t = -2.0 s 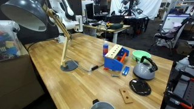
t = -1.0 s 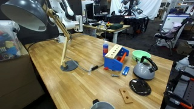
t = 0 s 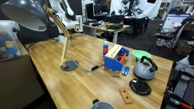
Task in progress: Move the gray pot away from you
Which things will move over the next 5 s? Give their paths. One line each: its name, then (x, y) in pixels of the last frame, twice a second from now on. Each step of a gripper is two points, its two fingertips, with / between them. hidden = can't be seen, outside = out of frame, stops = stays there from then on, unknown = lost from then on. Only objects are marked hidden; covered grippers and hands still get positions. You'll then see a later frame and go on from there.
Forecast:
gripper: outside/(150, 1) (151, 4)/(150, 6) (140, 32)/(142, 39) (139, 34)/(141, 42) (133, 44)/(131, 53) (121, 63)/(114, 73) (120, 63)/(112, 73) (120, 73)/(111, 85) (121, 93)/outside (120, 99)/outside (120, 99)/outside

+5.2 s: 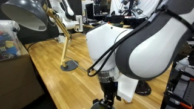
gray pot with black handles: (103, 108) (104, 108) (106, 108) (103, 103) (97, 88) (96, 81) (95, 75) (94, 73) (94, 76) (94, 79) (94, 79)
yellow lemon: hidden hidden hidden hidden (100, 91) (96, 85) (93, 78) (91, 76) (91, 78) (92, 79) (91, 78)
gripper: (118, 100)/outside (116, 104)/outside (114, 105)/(114, 106) (111, 99)/(111, 100) (106, 79)/(106, 80) (106, 72)/(105, 72) (105, 69)/(104, 69) (104, 71)/(103, 71) (105, 75)/(104, 75) (104, 74)/(100, 74) (105, 72)/(92, 73)

